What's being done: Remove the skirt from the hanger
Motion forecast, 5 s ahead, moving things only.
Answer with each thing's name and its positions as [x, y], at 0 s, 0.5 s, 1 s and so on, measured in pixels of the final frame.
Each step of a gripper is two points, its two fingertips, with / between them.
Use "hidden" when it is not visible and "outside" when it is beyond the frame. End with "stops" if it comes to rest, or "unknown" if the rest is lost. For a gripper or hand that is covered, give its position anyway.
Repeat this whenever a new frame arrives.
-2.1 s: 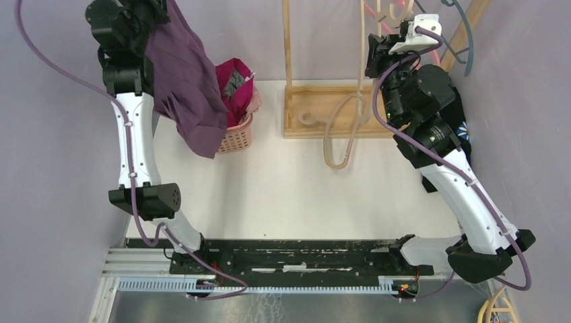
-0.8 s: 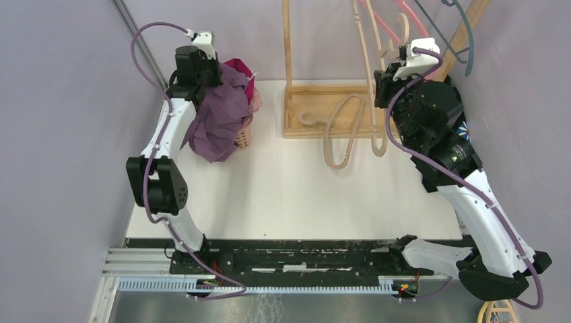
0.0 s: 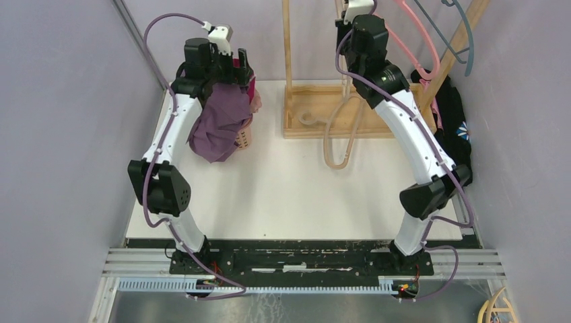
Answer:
purple skirt: [217, 115] [215, 114] [213, 112] [212, 112] [213, 112] [214, 112] [205, 117] [206, 115] [206, 116] [206, 119] [203, 121]
beige hanger: [347, 37] [347, 29] [346, 21] [348, 20] [354, 28] [360, 36] stops
robot's left gripper: [230, 68]/[253, 72] [241, 64]/[265, 71] [238, 63]/[263, 68] [246, 58]/[269, 65] [248, 45]/[269, 50] [249, 68]/[267, 71] [190, 105]/[214, 103] [195, 52]/[220, 51] [223, 65]/[242, 63] [219, 72]/[242, 75] [190, 69]/[216, 71]
robot's right gripper: [346, 27]/[346, 27] [351, 1]/[352, 1] outside [360, 0]/[360, 0] [366, 14]/[366, 14] [366, 22]/[366, 22] [365, 26]/[365, 26] stops

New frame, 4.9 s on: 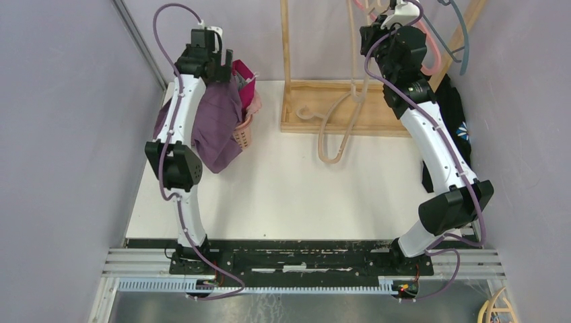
purple skirt: [204, 120] [197, 122] [192, 131] [187, 144] [187, 145] [186, 145] [192, 125] [201, 102] [208, 98] [208, 106] [204, 109]
magenta garment: [231, 91] [231, 93] [227, 96] [219, 99] [219, 99] [217, 101] [220, 104] [224, 107] [226, 109] [226, 113] [227, 116]
beige hanger: [360, 40] [360, 40] [359, 41] [357, 43] [357, 43] [358, 43] [358, 43] [358, 44] [360, 46] [365, 51] [368, 55]
robot's left gripper: [198, 74]/[224, 76] [203, 54]/[230, 62] [181, 82]/[209, 78] [171, 147]/[194, 134] [171, 170]/[191, 156] [185, 163]/[185, 163] [152, 75]/[152, 75] [188, 13]/[188, 13] [219, 73]/[219, 73] [229, 97]/[229, 97] [223, 94]/[235, 92]
robot's right gripper: [365, 28]/[365, 28] [364, 28]/[364, 28] [363, 28]/[363, 28] [361, 32]/[361, 32] [361, 33]/[361, 33] [362, 33]/[362, 33] [363, 32]/[363, 32] [363, 35]/[363, 35] [366, 36]/[366, 36] [366, 47]/[366, 47] [370, 54]/[370, 54]

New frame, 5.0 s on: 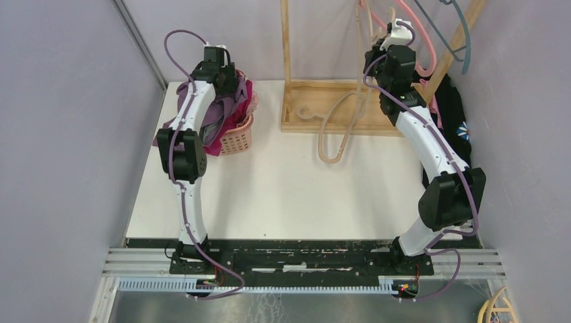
purple skirt: [203, 109] [212, 103] [210, 103] [210, 103] [210, 103] [211, 102] [212, 101] [214, 101] [211, 99] [208, 98] [205, 98]
robot's left gripper: [222, 92]/[236, 90] [213, 78]/[237, 76] [169, 88]/[194, 79] [162, 139]/[178, 123] [169, 153]/[184, 137] [173, 146]/[183, 140] [178, 132]/[178, 132] [200, 86]/[200, 86] [240, 24]/[240, 24] [231, 96]/[231, 96] [222, 98]/[229, 97]

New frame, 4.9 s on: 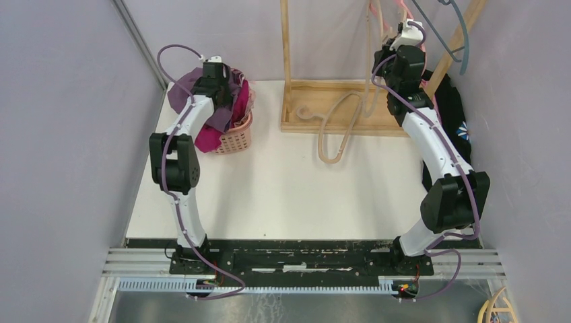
beige hanger: [376, 54] [376, 54] [376, 54] [376, 54] [375, 54] [373, 54] [361, 55] [356, 48] [351, 40] [348, 34] [349, 34]
beige hanger: [335, 124] [335, 124] [335, 124] [335, 124] [333, 124] [327, 128] [326, 139] [328, 148] stops
wooden clothes rack: [368, 73] [368, 73] [368, 73] [368, 73] [367, 73] [365, 77] [365, 83] [369, 89] stops
pink hanger: [401, 31] [402, 31] [404, 31] [402, 31] [403, 31] [400, 35] [400, 41] [405, 50] [410, 55] stops
robot's left gripper: [224, 100]/[225, 99] [216, 86]/[241, 85] [238, 59]/[266, 62] [273, 66]/[295, 71] [283, 70]/[300, 74] [284, 73]/[287, 73] [281, 85]/[283, 86] [275, 97]/[286, 100] [266, 97]/[289, 104] [252, 94]/[277, 102] [248, 102]/[273, 109]
robot's right gripper: [380, 54]/[380, 54] [381, 52]/[381, 52] [380, 51]/[380, 51] [380, 51]/[380, 51] [379, 53]/[379, 53] [379, 53]/[379, 53] [359, 56]/[359, 56] [357, 45]/[357, 45] [353, 30]/[353, 30] [347, 22]/[347, 22] [346, 25]/[349, 25]

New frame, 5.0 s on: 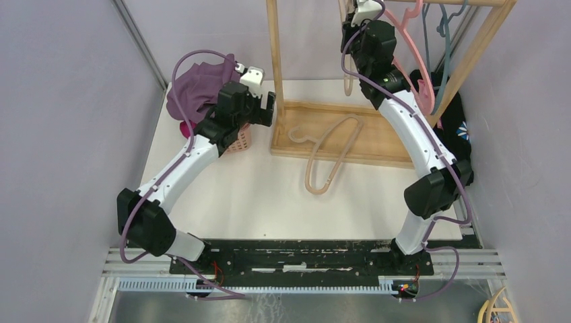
beige hanger: [350, 34] [349, 43] [346, 45] [349, 50] stops
beige hanger: [328, 151] [328, 151] [328, 151] [328, 151] [328, 151] [328, 151] [328, 151] [332, 152] [333, 152] [333, 153] [339, 156]
pink hanger: [410, 55] [410, 55] [404, 54] stops
robot's left gripper: [247, 102]/[272, 109] [246, 104]/[271, 111] [245, 105]/[270, 112] [245, 107]/[270, 114] [271, 130]/[293, 143] [290, 160]/[308, 167] [305, 168]/[321, 172] [316, 166]/[316, 166] [312, 167]/[321, 169] [317, 173]/[326, 177] [321, 174]/[321, 174]
robot's right gripper: [346, 26]/[349, 26] [347, 29]/[357, 27] [349, 26]/[369, 21] [379, 34]/[400, 29] [352, 98]/[363, 94] [350, 105]/[362, 100] stops

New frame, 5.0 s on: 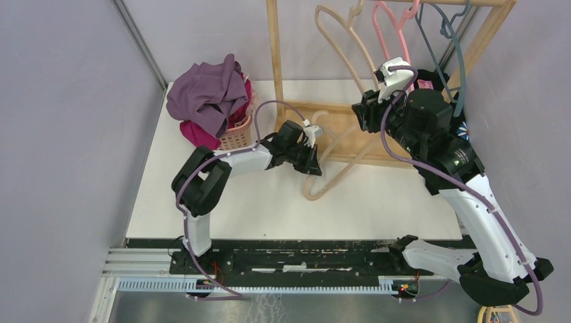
beige hanger: [349, 53] [352, 45] [343, 98] [312, 142] [308, 155] [307, 156] stops
beige hanger: [339, 156] [311, 68] [296, 67] [293, 43] [293, 26] [296, 31] [297, 37] [287, 43] stops
robot's left gripper: [320, 173]/[320, 173] [296, 105]/[296, 105] [284, 99]/[284, 99] [280, 84]/[280, 84] [286, 60]/[286, 60] [287, 56]/[288, 57] [281, 47]/[291, 50] [273, 43]/[301, 51] [247, 41]/[278, 47] [220, 58]/[253, 65] [194, 93]/[228, 97]
robot's right gripper: [353, 105]/[364, 100] [353, 107]/[364, 102] [355, 108]/[366, 103] [353, 107]/[363, 102] [351, 106]/[362, 101] [353, 105]/[364, 100] [356, 105]/[367, 99] [354, 108]/[368, 101] [350, 113]/[364, 106] [339, 146]/[349, 140] [324, 151]/[332, 146]

